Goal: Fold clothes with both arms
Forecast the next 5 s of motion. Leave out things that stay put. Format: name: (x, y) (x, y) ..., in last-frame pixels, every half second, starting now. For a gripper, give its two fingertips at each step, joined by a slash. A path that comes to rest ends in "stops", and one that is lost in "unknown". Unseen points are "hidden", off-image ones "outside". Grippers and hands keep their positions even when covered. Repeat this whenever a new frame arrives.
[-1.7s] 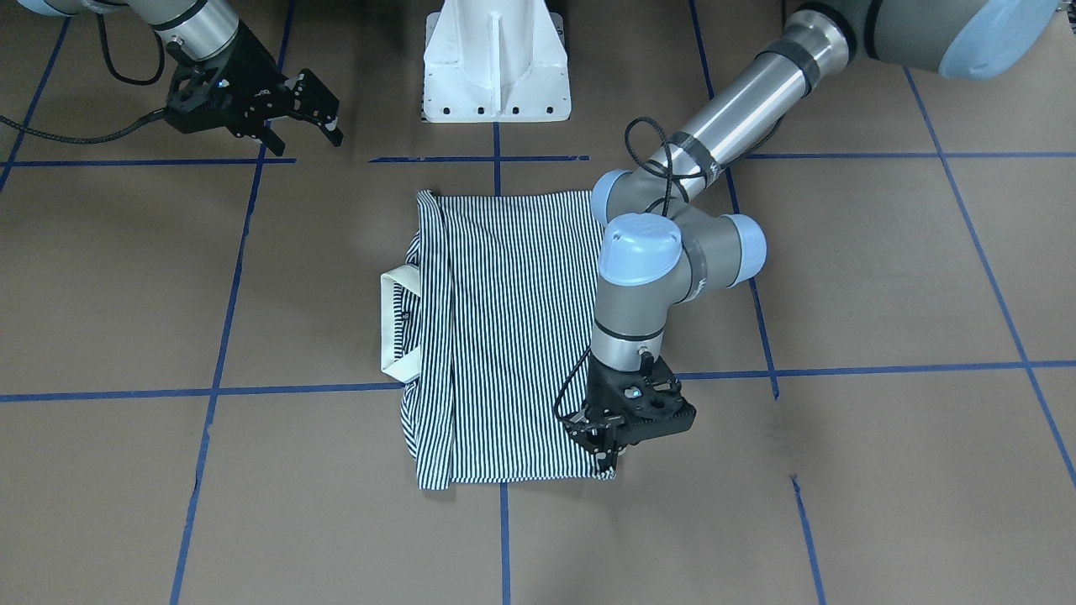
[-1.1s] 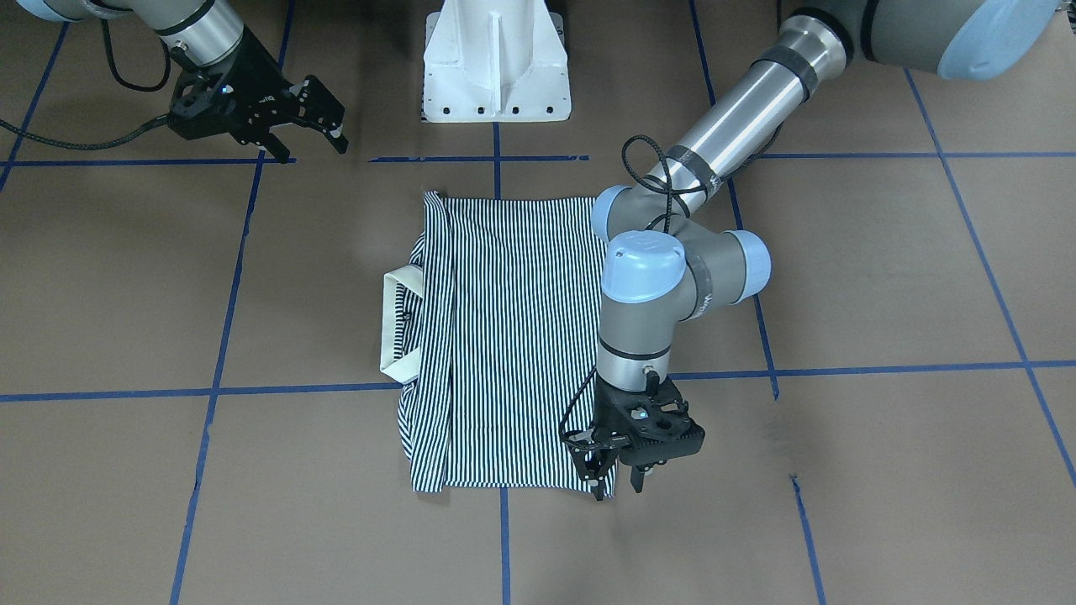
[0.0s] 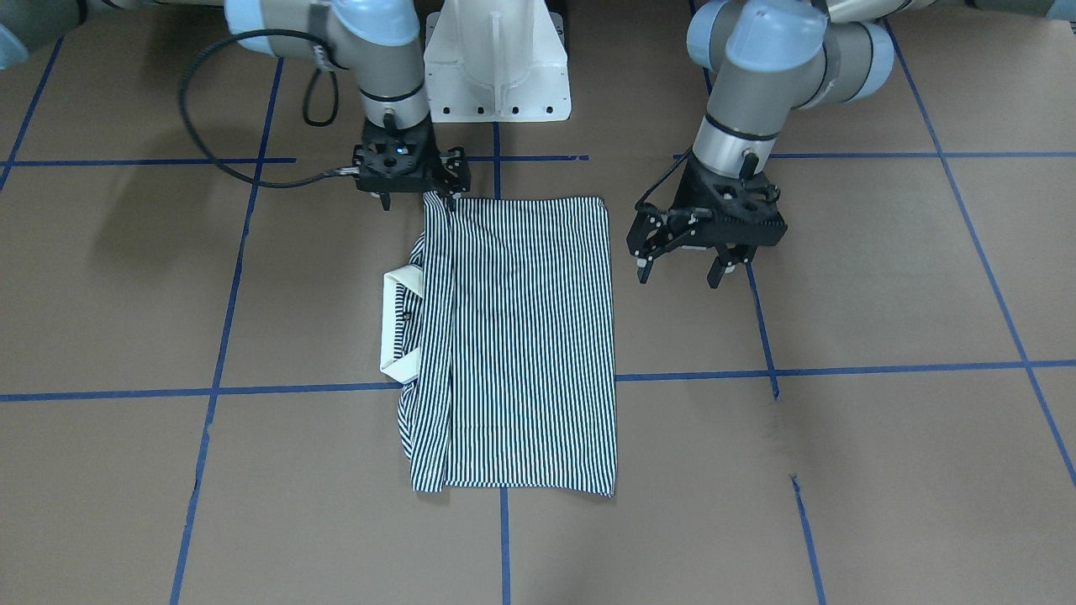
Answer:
robot's left gripper: (707, 288)/(642, 283) (703, 264)/(641, 258) (704, 263)/(642, 258) (705, 264)/(643, 259) (702, 263)/(640, 259) stops
robot's right gripper: (450, 208)/(391, 208) (467, 221)/(411, 220) (461, 227)/(407, 226) (454, 222)/(400, 222) (448, 221)/(394, 222) (440, 226)/(386, 226) (419, 225)/(364, 225) (418, 220)/(361, 222) (441, 229)/(386, 233) stops

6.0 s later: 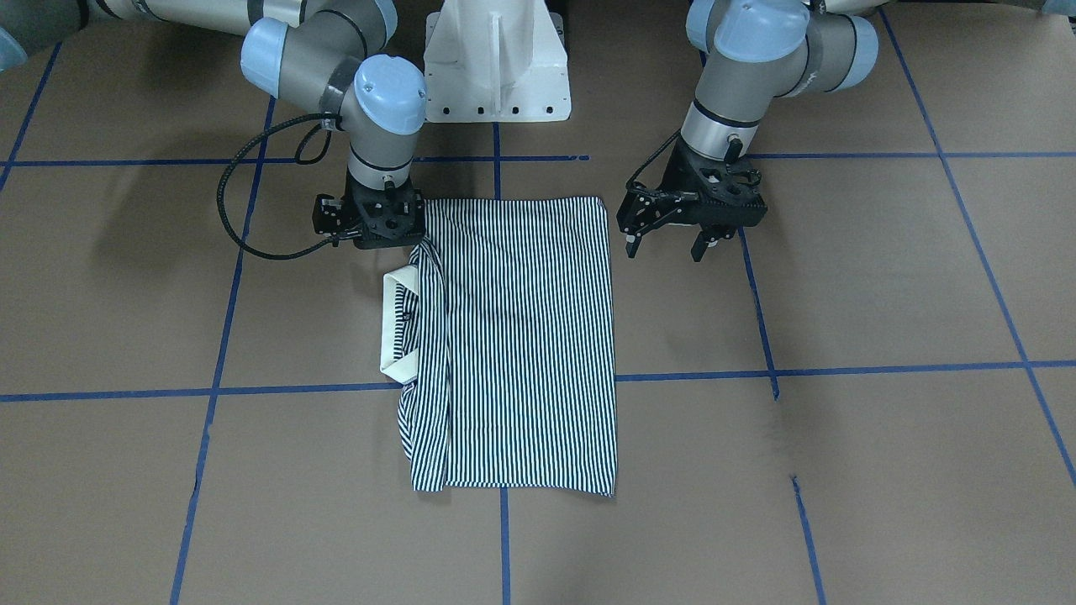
robot's right gripper: (396, 238)/(339, 243) (435, 249)/(378, 256) (451, 261)/(396, 268) (441, 263)/(387, 269) (426, 269)/(371, 275) (403, 273)/(346, 280) (390, 279)/(332, 286) (427, 303)/(367, 312) (445, 340)/(385, 352) (422, 351)/(362, 364) (344, 383)/(277, 399)

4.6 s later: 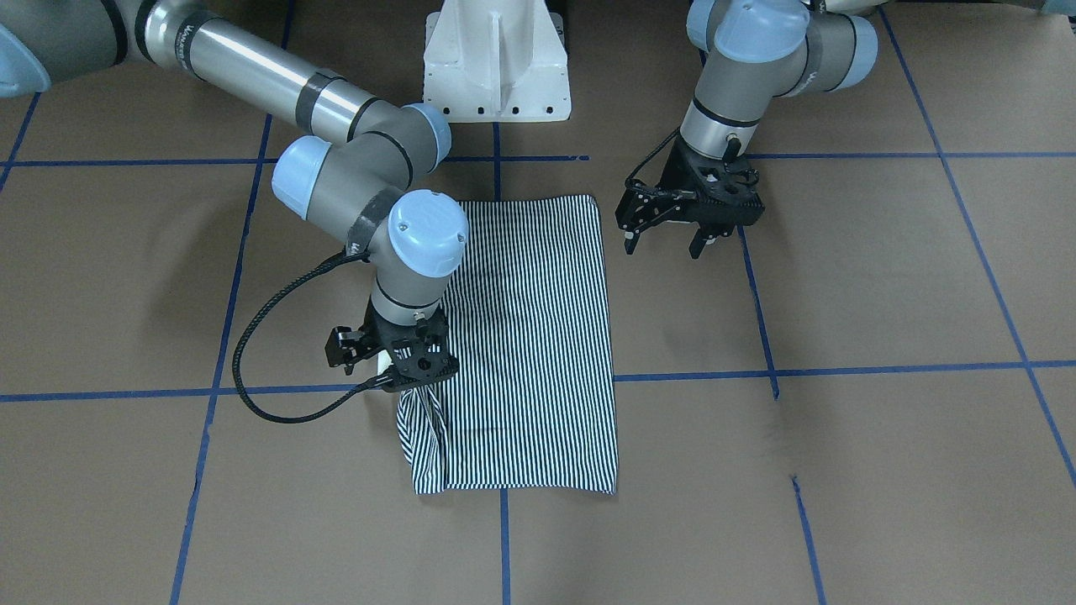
striped shirt with white collar: (503, 343) (503, 343) (503, 343) (503, 343) (503, 343) (479, 355) (457, 363) stops
robot's left gripper: (689, 256)/(629, 251) (686, 254)/(626, 249) (689, 253)/(628, 247) (692, 254)/(631, 248) (692, 255)/(632, 249) (691, 254)/(631, 249) (689, 253)/(629, 248) (687, 252)/(627, 247) (628, 243)/(573, 243) (593, 246)/(541, 252) (590, 245)/(541, 253)
robot's right gripper: (412, 355)/(352, 368) (338, 385)/(270, 403) (407, 395)/(339, 413) (462, 387)/(400, 401) (454, 384)/(395, 397) (411, 399)/(350, 414) (321, 420)/(251, 439) (309, 417)/(238, 439) (359, 381)/(287, 399) (370, 367)/(297, 381) (368, 366)/(294, 379)

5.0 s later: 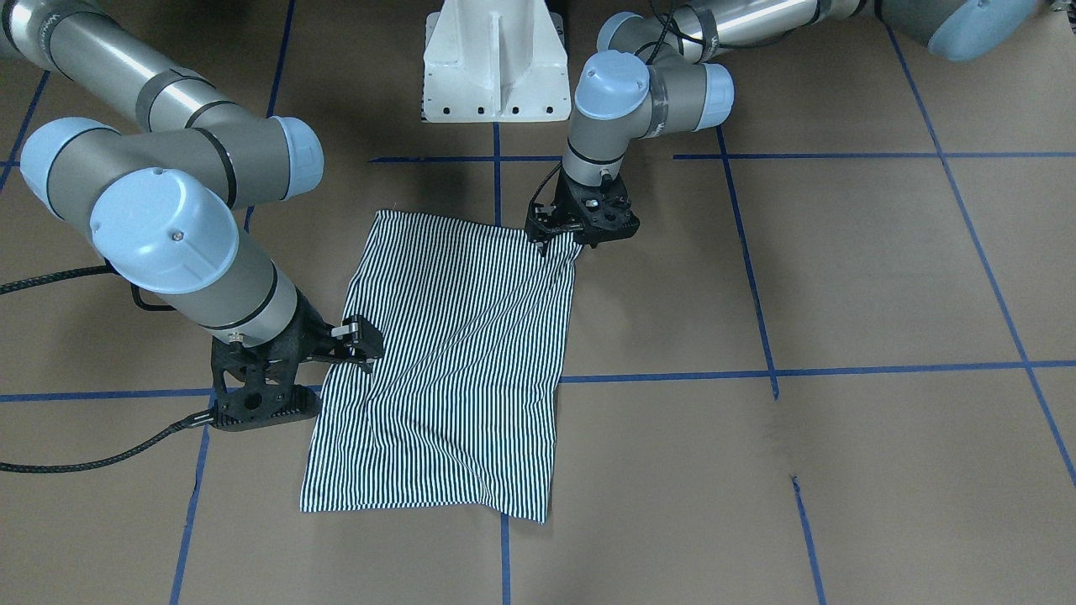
striped shirt with white collar: (449, 365) (450, 363) (452, 362) (456, 357) (461, 351) (461, 351) (461, 351) (461, 351) (461, 349) stops
robot's left gripper: (589, 245)/(541, 253) (570, 249)/(552, 251) (560, 242)/(559, 243) (570, 216)/(568, 216) stops
robot's right gripper: (368, 366)/(294, 380) (363, 367)/(289, 380) (360, 348)/(288, 358) (407, 257)/(348, 247) (445, 218)/(403, 191) (446, 221)/(414, 188) (443, 229)/(412, 195) (441, 231)/(411, 197) (434, 227)/(418, 208) (434, 223)/(426, 213) (438, 211)/(436, 208)

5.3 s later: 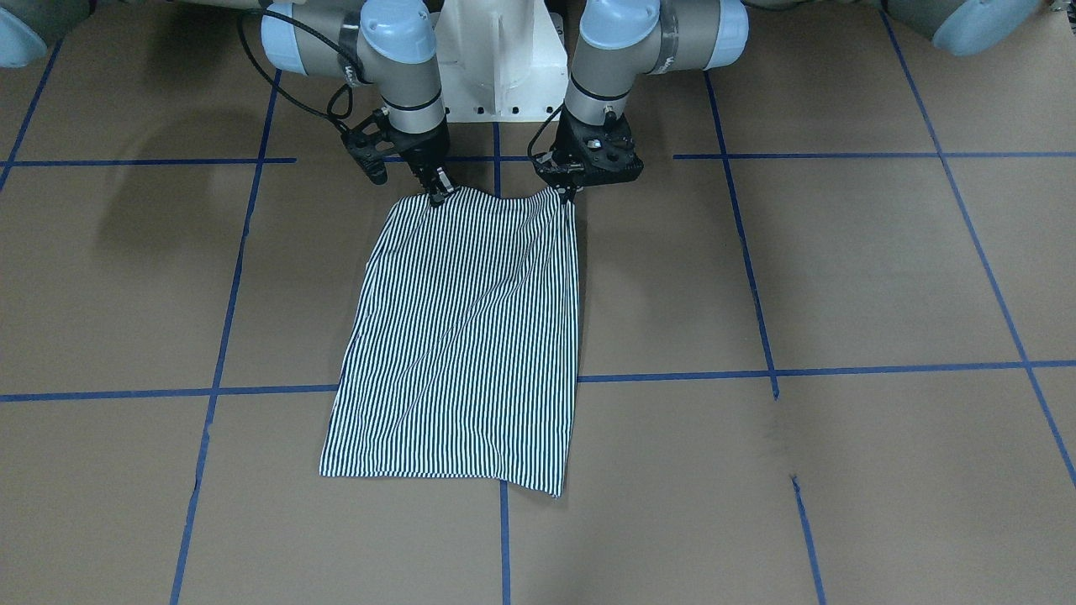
striped shirt with white collar: (462, 339) (479, 296) (488, 283) (490, 297) (492, 320) (493, 334) stops
robot's left gripper: (565, 201)/(563, 202) (552, 145)/(551, 145) (558, 130)/(557, 130) (584, 206)/(582, 207) (588, 259)/(587, 260) (610, 340)/(605, 341) (697, 395)/(646, 411) (753, 381)/(694, 394) (845, 376)/(780, 385) (873, 378)/(807, 388) (881, 380)/(815, 391)
robot's right gripper: (439, 204)/(437, 202) (434, 169)/(432, 168) (429, 173)/(426, 171) (430, 233)/(427, 232) (434, 302)/(431, 301) (452, 372)/(448, 370) (434, 456)/(396, 435) (482, 416)/(418, 402) (545, 336)/(481, 345) (564, 341)/(507, 355) (565, 361)/(509, 376)

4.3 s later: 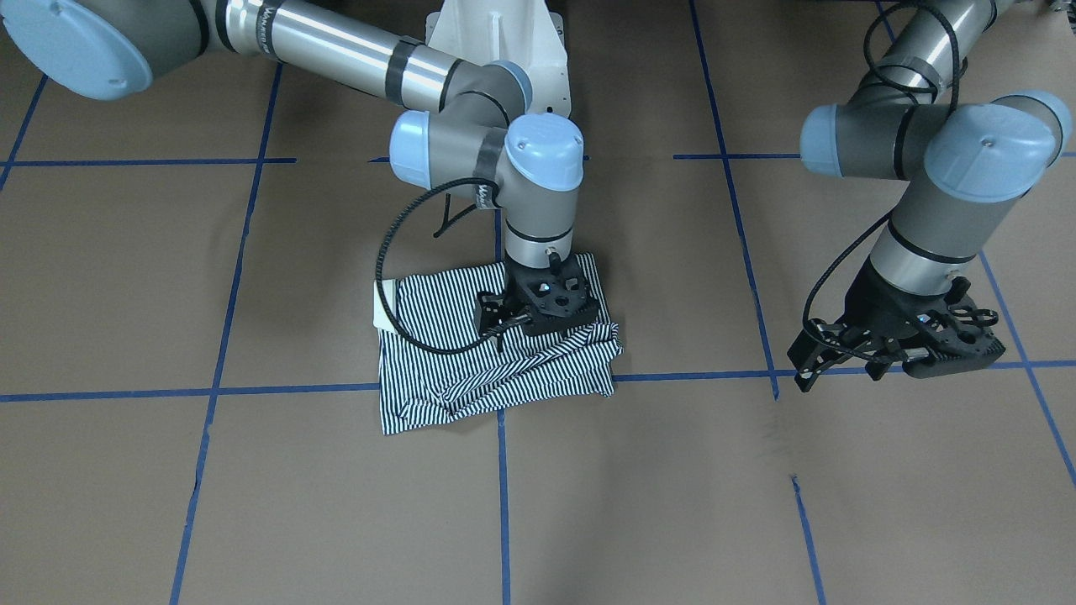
robot's left gripper: (867, 377)/(802, 387) (880, 380)/(814, 390) (881, 380)/(816, 391) (879, 379)/(814, 390) (952, 382)/(879, 384) outside/(1034, 340) outside outside outside outside outside
robot's right gripper: (559, 334)/(500, 348) (563, 350)/(507, 365) (582, 393)/(523, 411) (584, 421)/(520, 439) (459, 452)/(382, 473) (138, 473)/(43, 504) outside outside outside outside outside

